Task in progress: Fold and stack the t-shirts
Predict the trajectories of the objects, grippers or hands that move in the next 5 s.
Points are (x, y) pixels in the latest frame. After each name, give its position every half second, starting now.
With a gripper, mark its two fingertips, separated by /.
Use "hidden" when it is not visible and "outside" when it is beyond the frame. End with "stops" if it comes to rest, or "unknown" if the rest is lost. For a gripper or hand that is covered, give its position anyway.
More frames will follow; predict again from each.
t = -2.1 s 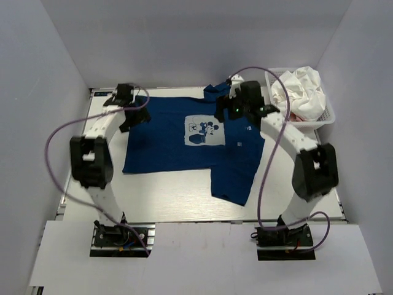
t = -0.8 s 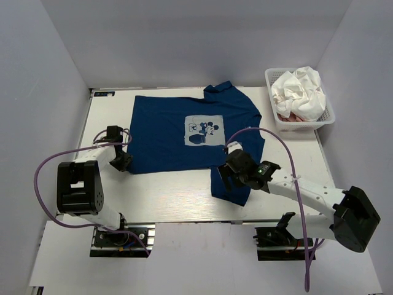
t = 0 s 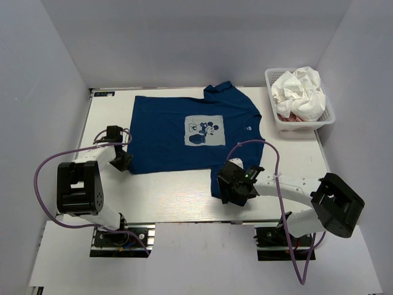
navy blue t-shirt with cartoon print: (198, 138) (198, 137) (196, 129) (195, 123) (195, 120) (195, 120) (194, 120) (196, 128) (198, 143) (199, 152) (200, 156)
robot's left gripper: (128, 168)/(128, 168) (128, 166)/(128, 166) (129, 141)/(129, 141) (130, 129)/(131, 127) (116, 123)/(126, 107) (116, 130)/(128, 116) (116, 129)/(129, 115) (139, 133)/(152, 121) (137, 158)/(150, 145) (125, 137)/(139, 123) (124, 134)/(138, 123)
robot's right gripper: (225, 201)/(243, 197) (238, 195)/(238, 195) (236, 149)/(236, 149) (233, 109)/(234, 109) (225, 114)/(242, 114) (211, 123)/(227, 125) (198, 105)/(212, 107) (229, 126)/(245, 129) (240, 160)/(257, 166) (238, 134)/(256, 139) (235, 107)/(252, 112)

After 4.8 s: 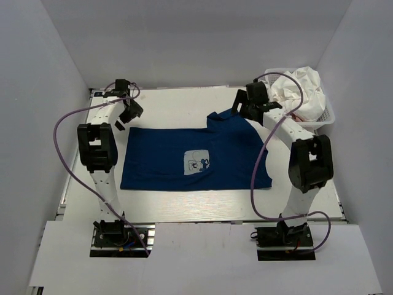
navy blue t-shirt with cartoon print: (200, 156) (200, 156) (200, 156) (200, 155) (200, 156) (199, 157) (198, 161) (196, 165) stops
robot's left gripper: (124, 129)/(138, 117) (127, 139)/(139, 130) (135, 132)/(135, 132) (135, 132)/(135, 132) (135, 132)/(136, 132) (136, 136)/(137, 135) (133, 139)/(134, 138) (127, 146)/(127, 146) (114, 175)/(129, 161) (120, 165)/(134, 151) (131, 151)/(131, 151)
robot's right gripper: (234, 111)/(251, 116) (239, 109)/(256, 113) (234, 110)/(251, 114) (229, 107)/(240, 110) (233, 112)/(233, 112) (240, 116)/(240, 116) (251, 132)/(251, 132) (261, 146)/(261, 146) (249, 174)/(266, 180) (248, 164)/(265, 170) (241, 168)/(257, 172)

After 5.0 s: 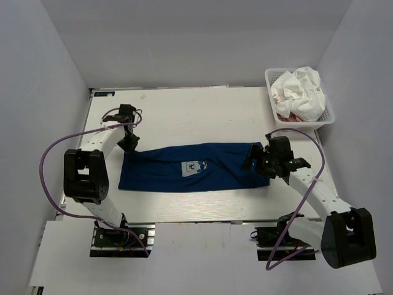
robot's left gripper: (131, 151)/(131, 151) (126, 160)/(128, 158) (117, 161)/(129, 146) (123, 156)/(131, 148) (119, 164)/(131, 152) (122, 169)/(131, 159) (132, 166)/(132, 166) (130, 154)/(130, 154) (130, 156)/(130, 156) (128, 161)/(140, 151) (134, 169)/(146, 159)
robot's right gripper: (241, 168)/(257, 172) (238, 170)/(254, 175) (239, 166)/(255, 170) (238, 161)/(254, 165) (237, 164)/(253, 168) (235, 155)/(251, 159) (237, 167)/(249, 169) (243, 158)/(243, 158) (249, 156)/(249, 156) (246, 162)/(264, 165) (230, 151)/(246, 156)

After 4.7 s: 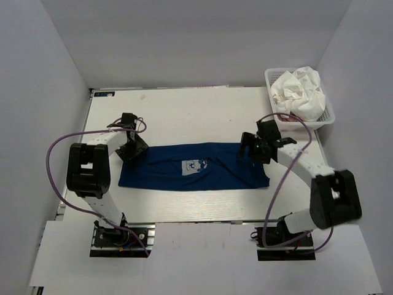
navy blue t-shirt with cartoon print: (196, 167) (196, 163) (196, 165) (196, 168) (199, 165) (203, 159) (203, 160) (205, 158) (207, 154) stops
robot's left gripper: (132, 164)/(144, 154) (144, 182)/(160, 171) (158, 193)/(178, 188) (161, 191)/(180, 189) (170, 199)/(189, 196) (182, 172)/(201, 168) (169, 188)/(189, 186) (180, 191)/(198, 186) (178, 185)/(197, 180) (167, 206)/(185, 200) (176, 210)/(181, 208)
robot's right gripper: (237, 156)/(254, 160) (224, 130)/(239, 135) (225, 107)/(240, 109) (215, 146)/(230, 147) (213, 122)/(228, 126) (216, 120)/(230, 123) (221, 133)/(237, 136) (214, 117)/(228, 121) (216, 114)/(230, 117) (212, 167)/(229, 164) (209, 208)/(226, 202)

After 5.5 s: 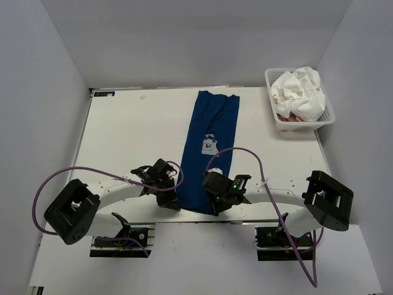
navy blue t-shirt with cartoon print: (208, 153) (208, 148) (210, 139) (210, 135) (211, 132) (211, 129) (209, 142) (208, 155) (206, 166) (204, 174) (203, 173)
robot's left gripper: (179, 208)/(179, 208) (180, 191)/(180, 191) (192, 158)/(192, 158) (196, 135)/(196, 135) (190, 126)/(202, 124) (175, 133)/(193, 130) (182, 152)/(190, 150) (185, 172)/(185, 172) (172, 209)/(186, 207) (179, 217)/(192, 215) (192, 221)/(192, 221)
robot's right gripper: (213, 211)/(217, 210) (215, 204)/(215, 204) (220, 168)/(220, 168) (224, 143)/(224, 143) (221, 131)/(229, 132) (218, 135)/(235, 137) (218, 157)/(232, 160) (227, 176)/(227, 176) (229, 201)/(236, 202) (229, 208)/(245, 209) (233, 211)/(237, 211)

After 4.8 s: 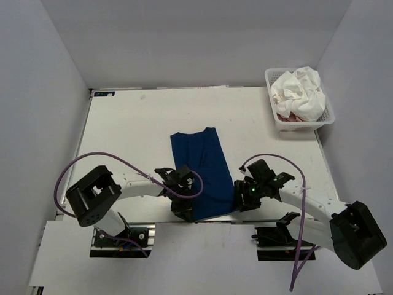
navy blue t-shirt with cartoon print: (204, 174) (201, 171) (199, 158) (198, 147) (199, 139) (200, 135) stops
robot's left gripper: (191, 222)/(193, 221) (190, 215)/(190, 215) (187, 176)/(187, 176) (178, 145)/(178, 145) (178, 128)/(178, 128) (184, 118)/(186, 117) (177, 122)/(194, 117) (190, 114)/(206, 109) (190, 115)/(205, 111) (185, 121)/(202, 117) (182, 139)/(198, 135)
robot's right gripper: (230, 210)/(239, 210) (231, 200)/(231, 200) (222, 160)/(222, 160) (217, 138)/(217, 138) (218, 124)/(218, 124) (220, 123)/(221, 124) (214, 117)/(228, 122) (206, 115)/(218, 122) (210, 113)/(220, 121) (205, 125)/(217, 130) (208, 144)/(219, 149)

